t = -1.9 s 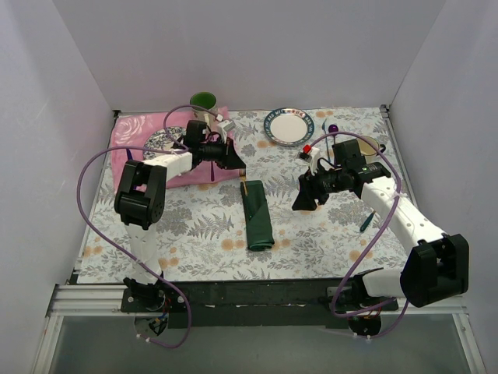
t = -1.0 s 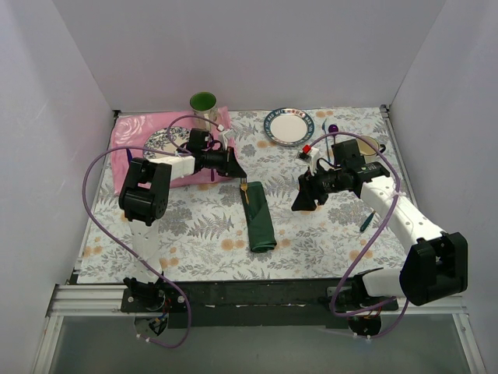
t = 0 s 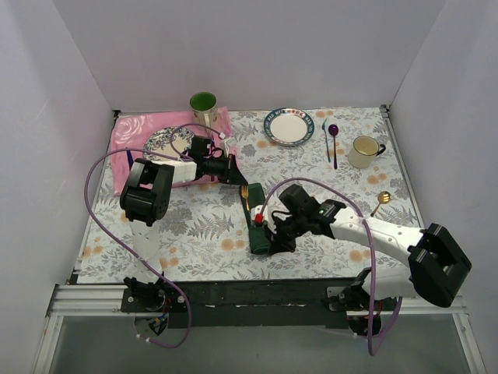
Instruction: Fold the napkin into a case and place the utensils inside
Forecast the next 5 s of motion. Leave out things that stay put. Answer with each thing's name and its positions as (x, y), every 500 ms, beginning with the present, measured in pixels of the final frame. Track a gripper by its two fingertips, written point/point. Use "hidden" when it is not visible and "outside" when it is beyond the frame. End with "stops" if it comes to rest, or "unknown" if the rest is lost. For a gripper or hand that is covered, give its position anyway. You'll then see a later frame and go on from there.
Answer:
gold fork with dark handle: (248, 208) (249, 210) (250, 212) stops
robot's left gripper: (248, 184)/(249, 184) (248, 186)/(248, 186) (248, 188)/(249, 188) (250, 191)/(251, 191) (251, 195)/(252, 195) (250, 191)/(254, 191) (240, 168)/(251, 170) (217, 136)/(234, 144) (207, 144)/(227, 145) (206, 143)/(227, 144) (206, 148)/(227, 149)
robot's right gripper: (268, 252)/(268, 252) (267, 253)/(267, 253) (265, 250)/(265, 250) (265, 250)/(265, 250) (266, 249)/(266, 249) (266, 249)/(266, 249) (268, 256)/(267, 246) (318, 196)/(329, 191) (367, 218)/(377, 223) (368, 222)/(377, 227) (370, 219)/(370, 219)

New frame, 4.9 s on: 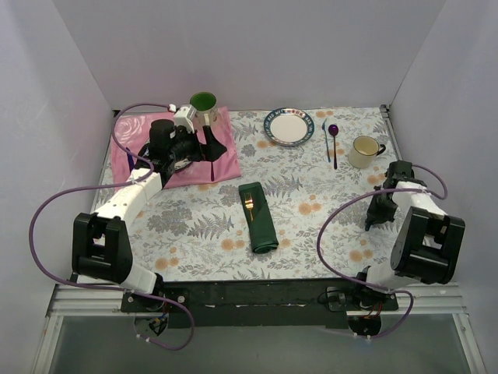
gold spoon with dark handle: (376, 211) (320, 177) (292, 183) (291, 182) (291, 182) (291, 182) (289, 182) (263, 179) (255, 180) (248, 182) (249, 183)
robot's left gripper: (206, 146)/(227, 148) (221, 143)/(235, 148) (264, 161)/(271, 164) (267, 160)/(273, 162) (275, 162)/(279, 164) (276, 163)/(277, 163) (275, 165)/(276, 165) (247, 157)/(248, 157) (236, 159)/(237, 159) stops
robot's right gripper: (371, 222)/(371, 222) (324, 200)/(324, 200) (305, 200)/(305, 200) (306, 199)/(306, 199) (305, 199)/(305, 199) (305, 199)/(305, 199) (302, 201)/(305, 198) (284, 209)/(302, 189) (288, 229)/(291, 220) (284, 246)/(284, 246) (276, 257)/(276, 257)

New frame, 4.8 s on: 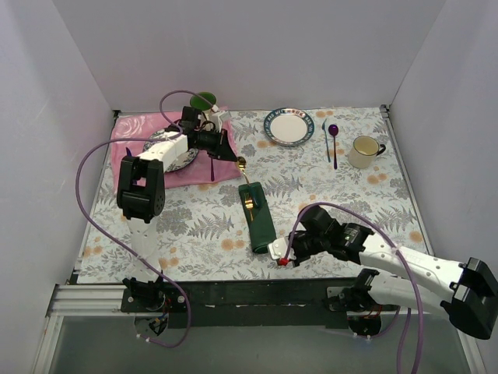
gold spoon with dark handle: (248, 182) (250, 186) (253, 190) (255, 196) (258, 205) (260, 210) stops
robot's left gripper: (237, 160)/(238, 160) (240, 165)/(240, 165) (244, 168)/(244, 168) (246, 175)/(247, 175) (251, 182)/(252, 183) (253, 189)/(253, 189) (254, 191)/(255, 192) (255, 193)/(256, 193) (255, 184)/(258, 186) (245, 148)/(254, 153) (186, 139)/(201, 142)
robot's right gripper: (278, 254)/(278, 254) (275, 257)/(275, 257) (271, 255)/(271, 255) (269, 253)/(269, 253) (269, 252)/(269, 252) (269, 251)/(269, 251) (269, 251)/(269, 251) (269, 251)/(269, 251) (270, 251)/(270, 251) (274, 259)/(270, 252) (281, 233)/(285, 205)

